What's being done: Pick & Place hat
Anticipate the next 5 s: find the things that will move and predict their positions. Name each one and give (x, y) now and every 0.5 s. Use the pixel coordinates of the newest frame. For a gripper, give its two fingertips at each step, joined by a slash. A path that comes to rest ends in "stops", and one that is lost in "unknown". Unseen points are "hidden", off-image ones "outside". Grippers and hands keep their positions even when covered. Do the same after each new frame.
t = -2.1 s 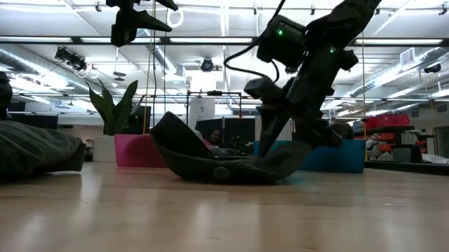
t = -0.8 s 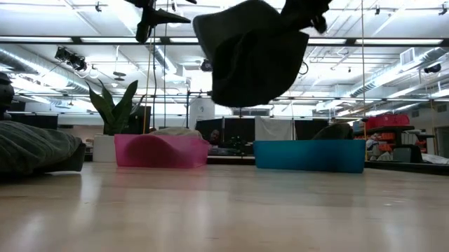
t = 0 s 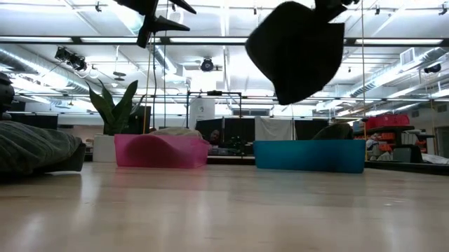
black cap: (297, 52) (320, 76) (315, 77) (310, 98) (308, 114) (311, 114) (314, 114) (312, 107) (318, 117) (323, 131) (315, 139)
robot's left gripper: (190, 28)/(195, 12) (189, 31)/(195, 16) (189, 32)/(195, 17) (188, 33)/(194, 18) (188, 33)/(194, 17) (187, 35)/(193, 20) stops
robot's right gripper: (309, 32)/(310, 32) (328, 54)/(329, 54) (326, 54)/(326, 53) (309, 82)/(309, 82) (310, 95)/(310, 94) (314, 95)/(314, 95) (311, 94)/(312, 93) (314, 84)/(314, 83) (320, 99)/(320, 98) (326, 118)/(326, 117) (308, 132)/(311, 131)

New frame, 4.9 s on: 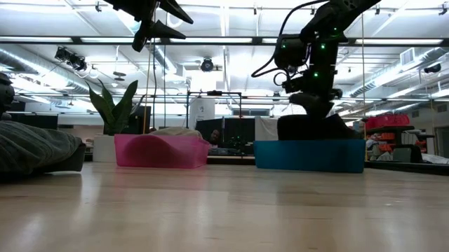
black cap: (316, 137) (310, 144) (310, 146) (312, 145) stops
robot's left gripper: (186, 37)/(192, 22) (187, 34)/(193, 19) (187, 29)/(192, 13) (187, 23)/(191, 6) (185, 24)/(190, 6) (183, 14)/outside (126, 51)/(136, 30) (120, 56)/(123, 36) (71, 53)/(32, 25) (60, 122)/(16, 113) (57, 155)/(11, 152)
robot's right gripper: (313, 131)/(314, 130) (301, 132)/(310, 134) (300, 133)/(312, 134) (305, 149)/(312, 149) (306, 127)/(309, 127) (289, 83)/(289, 83) (264, 54)/(267, 59) (247, 46)/(252, 65) (240, 52)/(248, 73) (237, 49)/(246, 71) (234, 48)/(242, 70)

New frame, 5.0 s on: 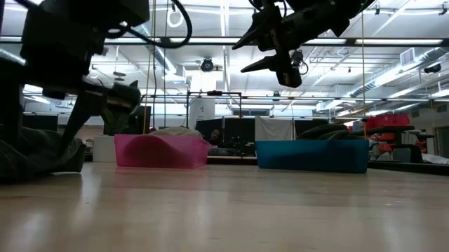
grey corduroy cap: (34, 153) (35, 155) (46, 154) (121, 130) (186, 68) (221, 20) (203, 17) (226, 51) (232, 57) (240, 59) (255, 67)
robot's left gripper: (57, 155)/(11, 152) (41, 179)/(5, 177) (81, 155)/(76, 155) (154, 88)/(151, 88) (199, 34)/(199, 34) outside outside (214, 10)/(213, 9) (227, 24)/(226, 23) (232, 20)/(231, 19) (238, 23)/(235, 20)
robot's right gripper: (234, 48)/(242, 70) (234, 49)/(241, 70) (224, 33)/(230, 54) (224, 21)/(227, 44) outside outside outside outside/(252, 10) outside/(238, 26) (234, 7)/(234, 32) (234, 19)/(234, 20)

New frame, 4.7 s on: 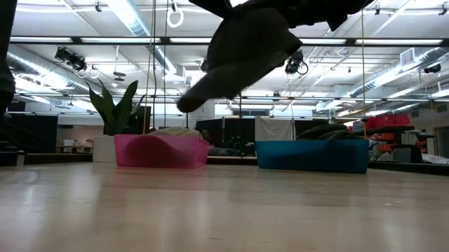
grey corduroy cap: (243, 59) (261, 71) (279, 84) (291, 105) (300, 126) (305, 129) (324, 137) (320, 135) stops
robot's left gripper: (232, 20)/(231, 19) (235, 28)/(232, 25) (225, 34)/(226, 30) (226, 33)/(226, 28) (227, 33)/(228, 26) (228, 30)/(230, 23) (228, 30)/(230, 23) (229, 30)/(230, 22) (228, 30)/(230, 22) (226, 32)/(228, 22) (225, 31)/(226, 21)
robot's right gripper: (234, 11)/(234, 22) (237, 22)/(237, 22) (266, 47)/(266, 47) (291, 73)/(291, 73) (288, 111)/(288, 111) (295, 120)/(295, 120) (313, 154)/(314, 154) (305, 142)/(313, 147) (314, 119)/(334, 132) (323, 81)/(329, 90) (319, 18)/(319, 18)

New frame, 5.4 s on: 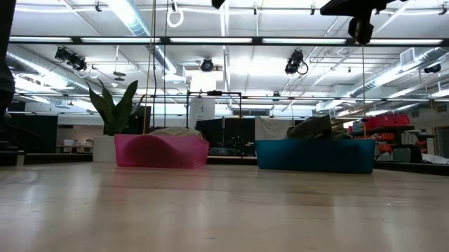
robot's left gripper: outside outside outside outside outside (115, 4)/(115, 4) (118, 20)/(118, 20) (123, 36)/(123, 36) (120, 63)/(120, 63) (123, 69)/(123, 69) (123, 66)/(123, 66)
robot's right gripper: (321, 12)/(321, 12) (326, 17)/(326, 19) (325, 30)/(326, 32) (322, 29)/(322, 31) (322, 30)/(322, 31) (322, 30)/(322, 31) (324, 35)/(324, 37) (323, 38)/(323, 40) (323, 38)/(323, 39) (323, 38)/(323, 40) (318, 27)/(318, 28)

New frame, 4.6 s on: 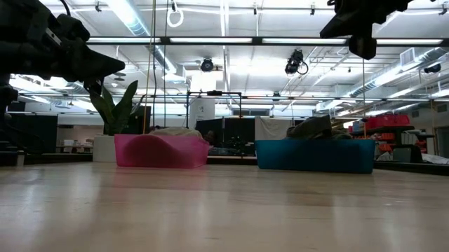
robot's right gripper: (322, 37)/(322, 38) (323, 30)/(323, 30) (332, 44)/(332, 44) (352, 8)/(352, 8) outside (367, 15)/(367, 15) (360, 75)/(360, 75) (363, 73)/(363, 73) stops

